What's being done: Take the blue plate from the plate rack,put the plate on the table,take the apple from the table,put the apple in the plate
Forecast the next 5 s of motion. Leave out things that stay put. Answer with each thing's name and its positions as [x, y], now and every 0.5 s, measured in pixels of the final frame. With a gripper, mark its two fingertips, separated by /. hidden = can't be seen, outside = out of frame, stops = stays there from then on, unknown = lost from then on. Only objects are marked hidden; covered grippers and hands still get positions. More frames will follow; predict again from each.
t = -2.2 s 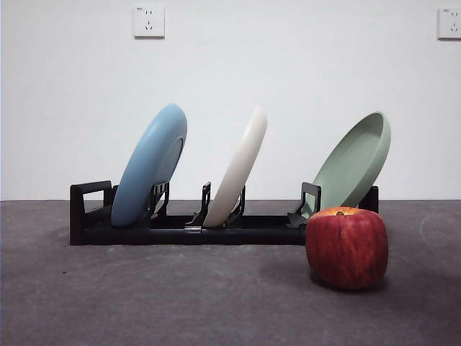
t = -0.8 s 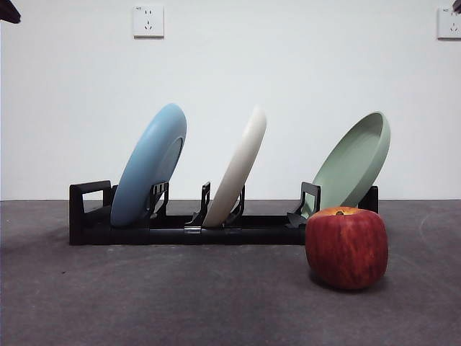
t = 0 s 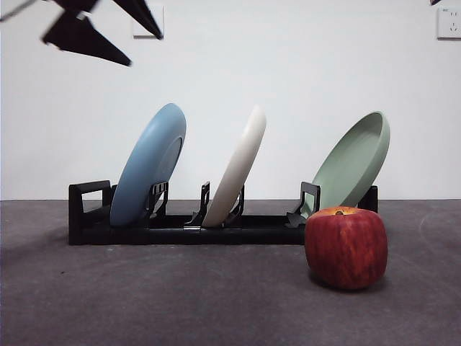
blue plate: [149, 165] [149, 165] [147, 106] [111, 6] [78, 26] [136, 169] [169, 261] [169, 272] stops
red apple: [346, 248] [346, 248] [346, 248] [346, 248] [346, 248] [346, 248] [346, 248] [346, 248] [346, 248] [346, 244] [285, 202]
left gripper: [131, 64]/[161, 38] [159, 128]/[193, 115] [175, 117]/[182, 119] outside [122, 1]/[130, 4] [185, 164]/[194, 164] [220, 224]/[257, 252] outside outside outside outside
right gripper: outside outside outside outside outside outside outside [316, 89]/[382, 119] [301, 193]/[368, 189] [311, 253]/[373, 232] [258, 221]/[317, 212]

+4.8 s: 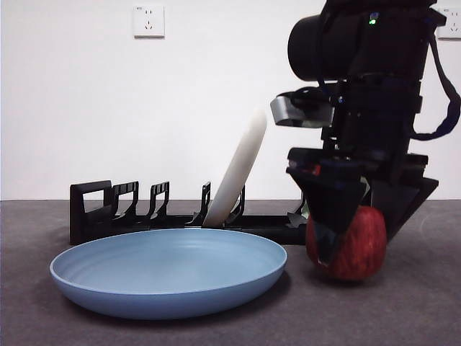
red apple: [346, 241] [184, 139] [177, 240] [162, 244] stops
left gripper: outside outside outside outside outside outside [81, 52]/[88, 43] [66, 44]/[73, 36] outside outside outside
right gripper: [324, 265]/[382, 244] [149, 149]/[210, 162] [143, 260]/[212, 252] [135, 247]/[221, 240] [170, 45]/[247, 76] outside [378, 97]/[385, 105] stops

